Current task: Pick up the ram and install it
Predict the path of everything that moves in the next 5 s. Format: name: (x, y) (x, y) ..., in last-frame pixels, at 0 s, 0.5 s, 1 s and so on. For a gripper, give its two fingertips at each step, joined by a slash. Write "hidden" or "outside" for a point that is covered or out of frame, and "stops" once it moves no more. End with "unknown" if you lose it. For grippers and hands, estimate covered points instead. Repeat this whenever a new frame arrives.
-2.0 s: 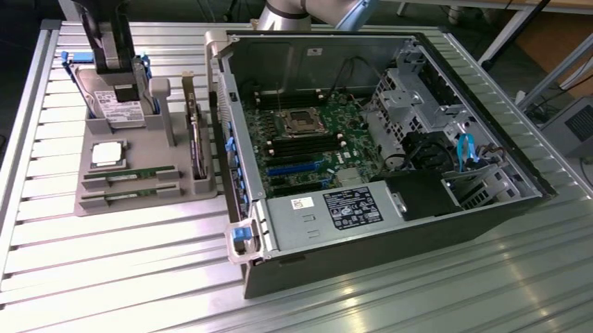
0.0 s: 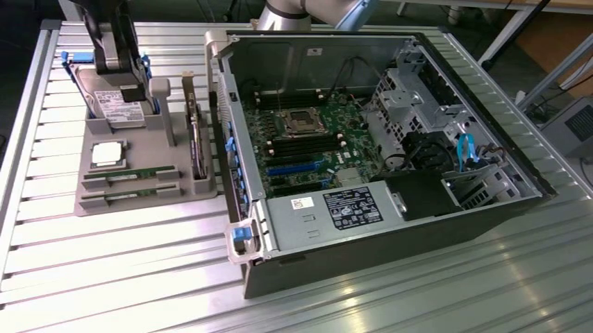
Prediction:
robot gripper: (134, 100)/(136, 86) (134, 102)/(136, 88) (135, 105)/(137, 91) (135, 107)/(137, 93) (132, 111)/(134, 97) (130, 115)/(132, 101) (131, 119)/(133, 105) (133, 123)/(135, 108) (135, 126)/(136, 111) stops

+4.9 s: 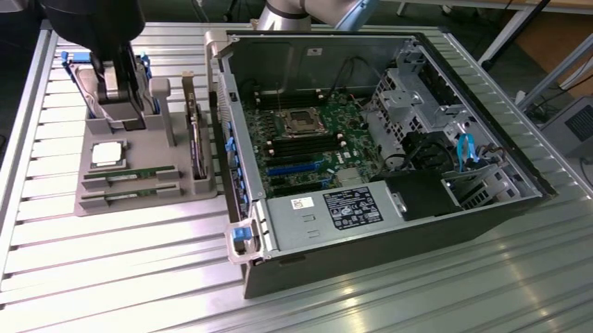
robot gripper: (136, 129)/(138, 114) (136, 131)/(138, 116) (137, 134)/(139, 119) (138, 136)/(140, 121) (139, 138)/(141, 123) (139, 140)/(141, 125) (140, 142)/(142, 127) (140, 143)/(142, 128) (141, 145)/(143, 130) stops

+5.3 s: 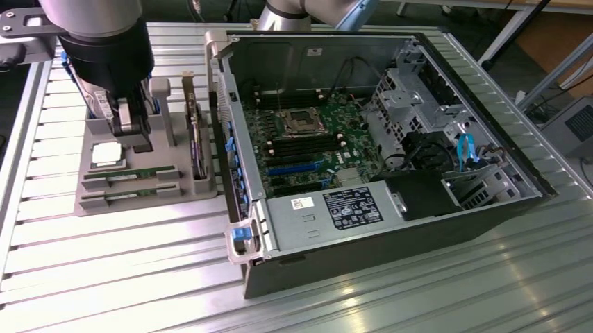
robot gripper: (144, 151)/(145, 136) (144, 153)/(146, 138) (145, 154)/(146, 140) (146, 156)/(147, 141) (146, 158)/(147, 143) (147, 159)/(148, 144) (147, 160)/(148, 146) (147, 161)/(148, 147) (146, 163)/(147, 149) (145, 166)/(146, 151) (146, 169)/(147, 154)

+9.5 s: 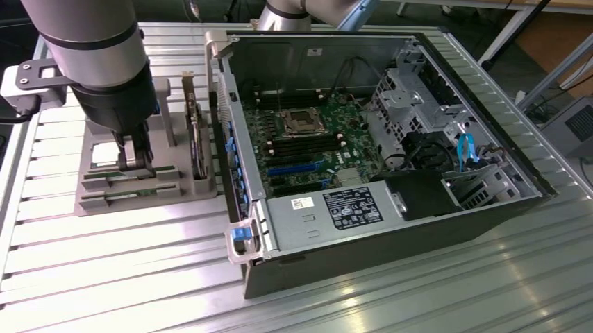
robot gripper: (146, 178)/(147, 163) (146, 178)/(147, 163) (146, 179)/(147, 164) (144, 180)/(145, 165) (141, 182)/(142, 167) (139, 184)/(140, 169) (140, 186)/(141, 171) (140, 188)/(141, 173) (141, 189)/(142, 175) stops

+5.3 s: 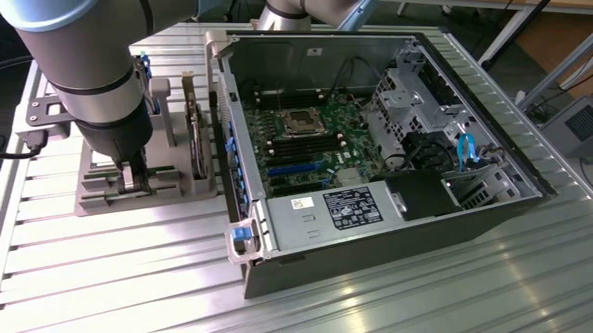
robot gripper: (142, 194)/(143, 179) (140, 196)/(140, 181) (137, 198)/(138, 183) (135, 199)/(136, 184) stops

